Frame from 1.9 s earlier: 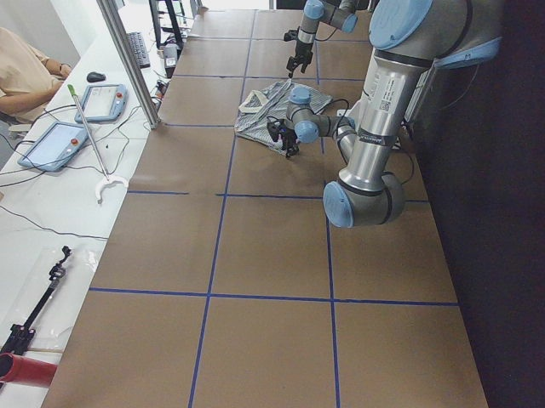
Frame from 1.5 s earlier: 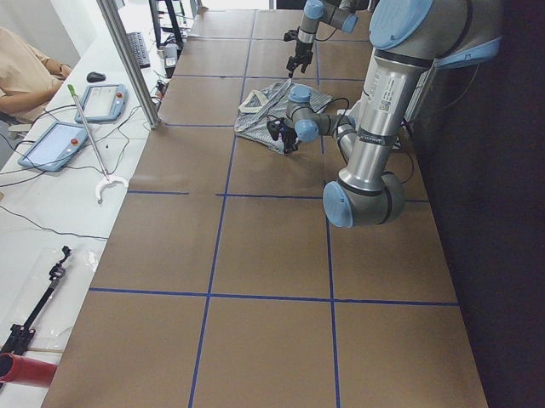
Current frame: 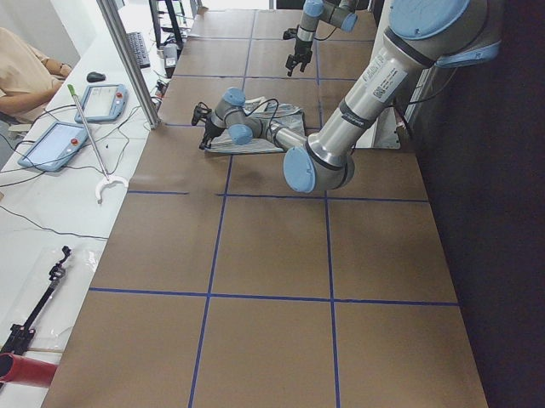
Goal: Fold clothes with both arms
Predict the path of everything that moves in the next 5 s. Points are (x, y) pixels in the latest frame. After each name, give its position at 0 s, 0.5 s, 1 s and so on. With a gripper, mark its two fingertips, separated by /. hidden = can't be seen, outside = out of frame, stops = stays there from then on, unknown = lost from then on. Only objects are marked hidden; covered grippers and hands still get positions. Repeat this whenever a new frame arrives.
striped shirt with cream collar: (255, 128) (250, 131) (245, 133) (241, 135) stops
robot's left gripper: (202, 149)/(202, 149) (184, 157)/(186, 154) (180, 157)/(183, 151) (195, 155)/(198, 149) (196, 156)/(199, 150) (198, 156)/(200, 150) stops
robot's right gripper: (290, 78)/(302, 73) (287, 76)/(299, 72) (284, 84)/(295, 80) (285, 102)/(293, 95) (287, 118)/(289, 106) (287, 125)/(287, 112) (286, 118)/(286, 105) (286, 102)/(285, 89) (279, 111)/(278, 98) (271, 122)/(270, 109) (263, 117)/(263, 104)

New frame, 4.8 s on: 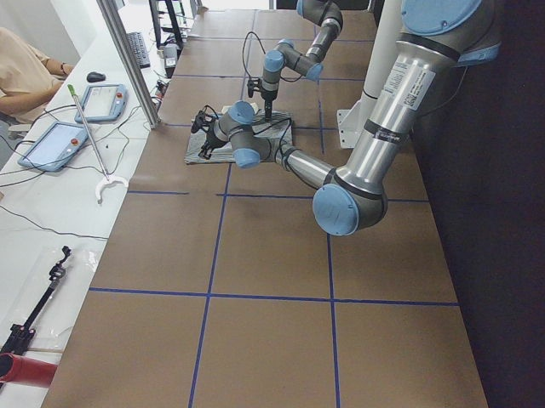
robot's right gripper: (268, 121)/(267, 108) (259, 107)/(259, 94) (251, 107)/(251, 95) (242, 116)/(243, 102) (240, 121)/(242, 108) (242, 123)/(244, 110) (243, 123)/(245, 110) (238, 115)/(239, 102) (237, 112)/(239, 99) (257, 115)/(266, 106) (276, 111)/(286, 106)

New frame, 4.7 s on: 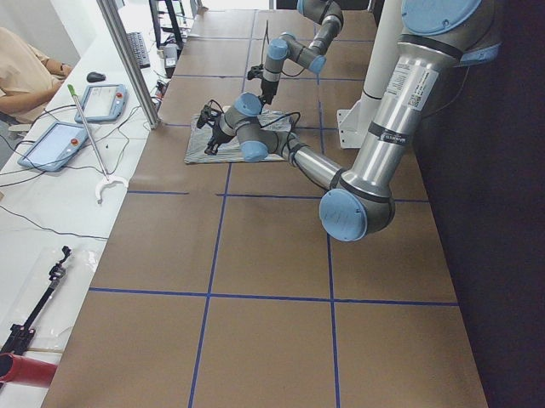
robot's left gripper: (207, 153)/(210, 146) (207, 153)/(210, 146) (207, 153)/(210, 146) (207, 152)/(210, 145) (207, 151)/(210, 144) (208, 152)/(211, 145) (212, 151)/(214, 143) (251, 138)/(251, 129) (284, 146)/(282, 136) (293, 156)/(290, 146) (299, 158)/(296, 149)
robot's right gripper: (266, 113)/(275, 106) (277, 112)/(287, 107) (278, 115)/(287, 111) (278, 117)/(287, 112) (279, 117)/(286, 112) (282, 116)/(283, 115) (285, 115)/(285, 115) (292, 108)/(292, 108) stops

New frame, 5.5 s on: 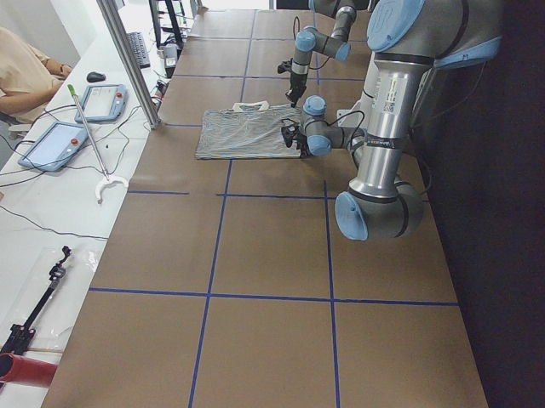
striped shirt with cream collar: (250, 132) (252, 131) (254, 130) (255, 129) (249, 128) (244, 126) stops
robot's left gripper: (302, 158)/(299, 149) (302, 159)/(299, 152) (301, 155)/(301, 154) (304, 137)/(304, 137) (279, 117)/(279, 116) (245, 122)/(245, 122) (229, 132)/(229, 132) (211, 146)/(211, 142) (212, 136)/(213, 129) (231, 123)/(231, 123) (236, 130)/(236, 130)
robot's right gripper: (294, 108)/(295, 108) (294, 108)/(295, 108) (295, 108)/(295, 108) (302, 99)/(302, 99) (285, 88)/(285, 88) (252, 92)/(252, 92) (231, 101)/(232, 101) (209, 102)/(218, 99) (201, 93)/(216, 89) (208, 88)/(222, 85) (218, 92)/(231, 89)

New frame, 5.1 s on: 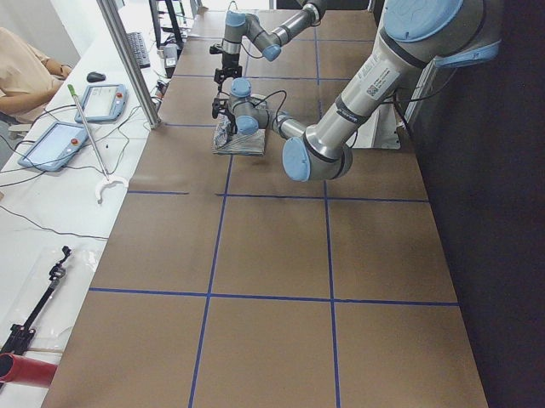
robot's left gripper: (234, 131)/(234, 131) (212, 132)/(212, 132) (189, 135)/(189, 135) (182, 135)/(182, 135) (182, 137)/(182, 137) (180, 142)/(180, 141) (169, 155)/(169, 155) (145, 195)/(145, 194) (135, 227)/(135, 227) (186, 233)/(191, 223) (236, 250)/(243, 222)
robot's right gripper: (221, 93)/(234, 90) (233, 105)/(245, 101) (231, 111)/(244, 106) (237, 119)/(241, 117) (233, 119)/(233, 119) (210, 103)/(210, 103) (206, 80)/(206, 80) (220, 45)/(220, 45) (241, 12)/(241, 12) outside outside

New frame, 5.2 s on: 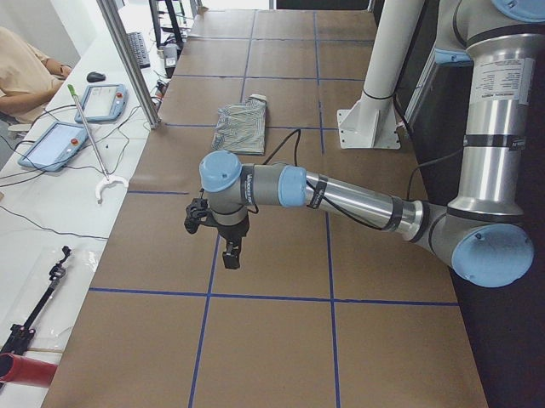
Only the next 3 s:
robot's left gripper: (236, 268)/(242, 239) (236, 281)/(242, 251) (234, 299)/(242, 268) (231, 298)/(241, 267) (234, 297)/(242, 265) (234, 295)/(241, 263) (234, 292)/(241, 260)

